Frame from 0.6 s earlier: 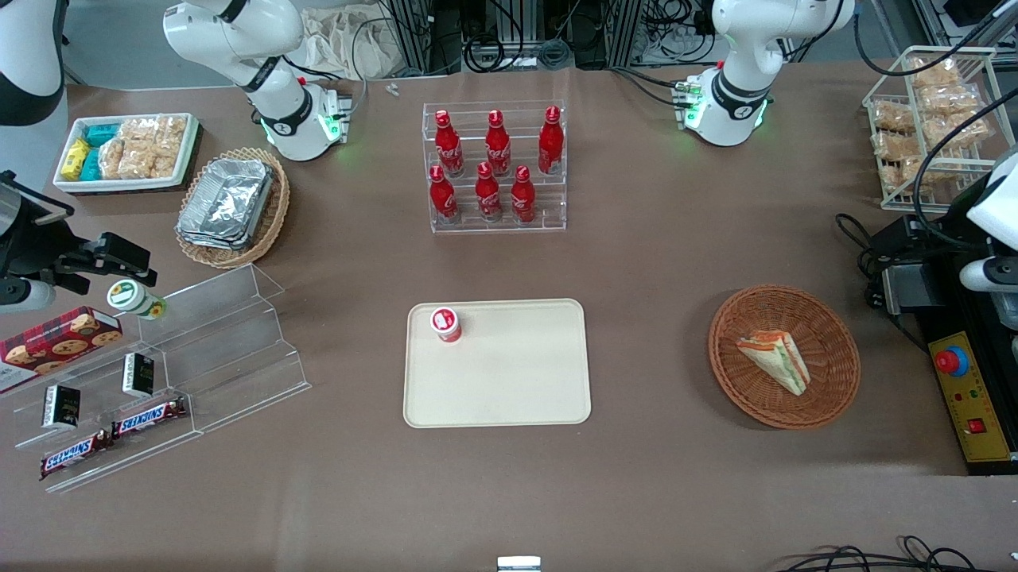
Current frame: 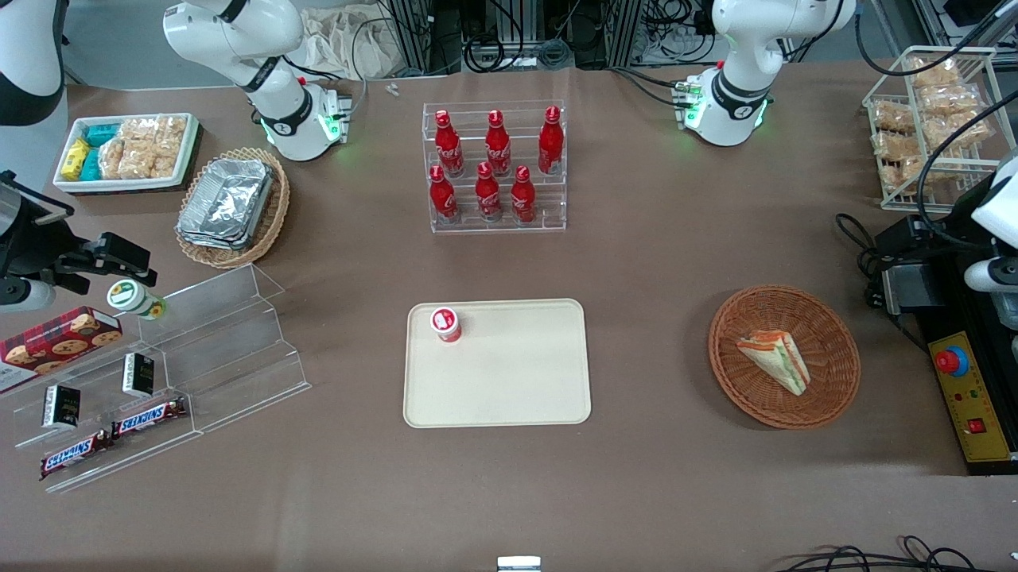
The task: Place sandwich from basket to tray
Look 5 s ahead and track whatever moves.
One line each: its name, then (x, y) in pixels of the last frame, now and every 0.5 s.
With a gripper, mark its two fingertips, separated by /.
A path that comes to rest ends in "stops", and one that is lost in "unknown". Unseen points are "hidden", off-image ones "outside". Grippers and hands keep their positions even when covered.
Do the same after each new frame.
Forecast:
wrapped triangular sandwich: (776, 359) (776, 359) (776, 359) (776, 359) (776, 359) (776, 359) (797, 341) (753, 331) (692, 324) (633, 319) (601, 333)
gripper: (878, 267)/(949, 268) (857, 290)/(919, 290) (813, 316)/(864, 307) (774, 357)/(812, 333) (769, 363)/(801, 336) (767, 356)/(787, 339) (790, 340)/(798, 332) (825, 293)/(833, 288) (734, 274)/(743, 272) (622, 293)/(631, 293) (555, 332)/(563, 333)

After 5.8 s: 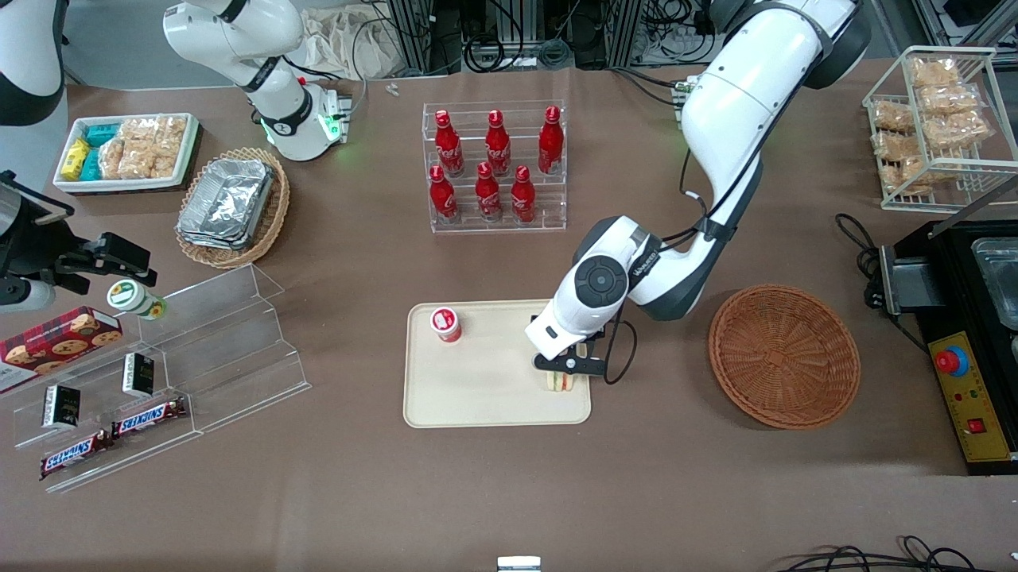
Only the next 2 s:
gripper: (551, 338)/(567, 339) (577, 320)/(624, 323) (708, 285)/(766, 290) (811, 265)/(877, 267) (857, 264)/(924, 261)

